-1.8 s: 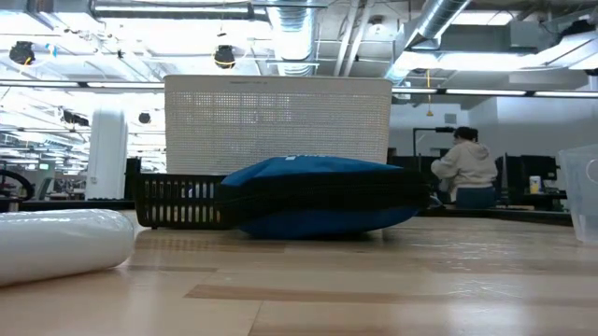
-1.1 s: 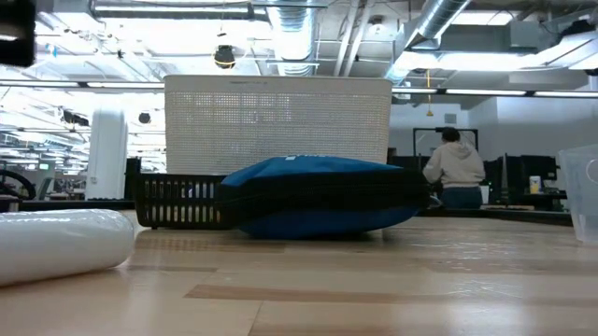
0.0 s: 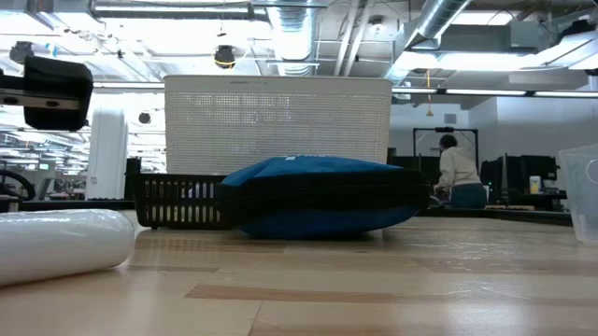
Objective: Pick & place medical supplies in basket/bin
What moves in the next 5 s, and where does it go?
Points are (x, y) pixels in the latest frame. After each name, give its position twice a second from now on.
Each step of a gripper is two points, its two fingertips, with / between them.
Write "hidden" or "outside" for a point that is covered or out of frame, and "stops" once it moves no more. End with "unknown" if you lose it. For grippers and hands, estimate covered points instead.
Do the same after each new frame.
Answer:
white bandage roll: hidden (262, 3) (303, 3) (339, 1) (340, 0) (341, 0) (359, 2) (502, 31) hidden hidden hidden
robot's left gripper: outside (134, 23)/(120, 21) outside outside outside outside outside outside outside outside (128, 38)/(69, 22)
robot's right gripper: outside outside/(545, 2) outside outside outside outside outside (462, 23)/(462, 30) outside outside outside

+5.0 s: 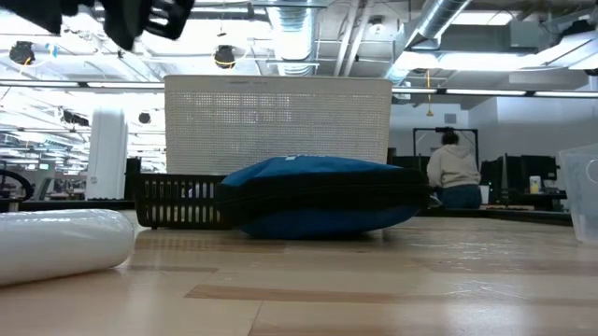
white plastic-wrapped gauze roll: (56, 246) (56, 246) (56, 246) (65, 245) (65, 249) (137, 200) (262, 112) (372, 39) (387, 18) stops
robot's left gripper: (128, 43)/(65, 27) (141, 135)/(60, 130) (140, 163)/(57, 179) (117, 182)/(9, 198) (132, 240)/(20, 259) (102, 243)/(79, 246) (301, 45)/(298, 46) (360, 39)/(360, 42) (372, 20)/(373, 23) stops
robot's right gripper: outside outside outside outside outside outside outside outside/(444, 23) (401, 1)/(409, 22) (394, 16)/(401, 32) (395, 18)/(398, 26)

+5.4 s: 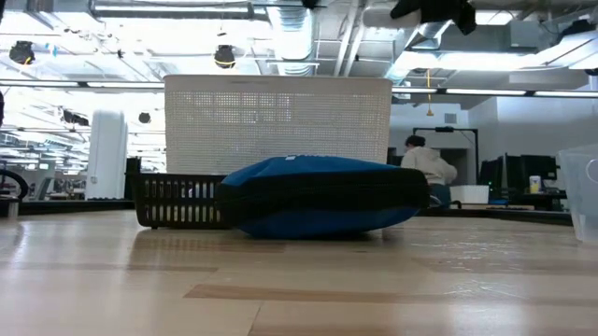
white plastic-wrapped gauze roll: (395, 17) (472, 35) hidden hidden hidden hidden hidden hidden hidden hidden hidden
robot's left gripper: outside outside outside outside outside outside (191, 6)/outside (157, 58)/(143, 43) (148, 101)/(135, 93) (150, 102)/(138, 95) (153, 115)/(143, 105)
robot's right gripper: (394, 20)/(397, 27) (476, 35)/(476, 46) outside outside outside outside outside/(559, 32) outside/(533, 38) outside/(530, 37) outside/(517, 20) outside

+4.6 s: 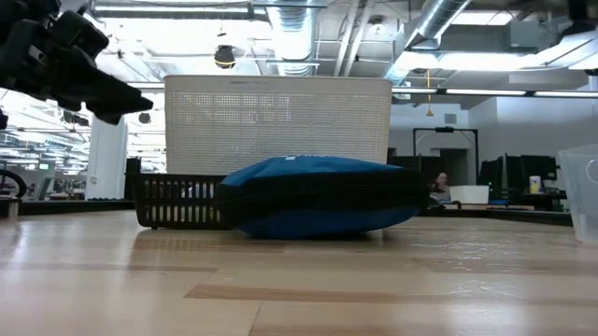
robot's left gripper: (150, 107)/(139, 99) (154, 116)/(144, 105) (155, 115)/(146, 104) (155, 116)/(146, 106) (156, 114)/(146, 103) (157, 114)/(147, 103) (156, 114)/(147, 103) (156, 114)/(147, 103) (152, 107)/(139, 95) (144, 73)/(129, 57) (143, 70)/(127, 54)
robot's right gripper: outside/(504, 9) outside outside/(405, 16) (439, 83)/(424, 92) (463, 106)/(446, 113) (475, 103)/(459, 111) (483, 73)/(465, 85) stops

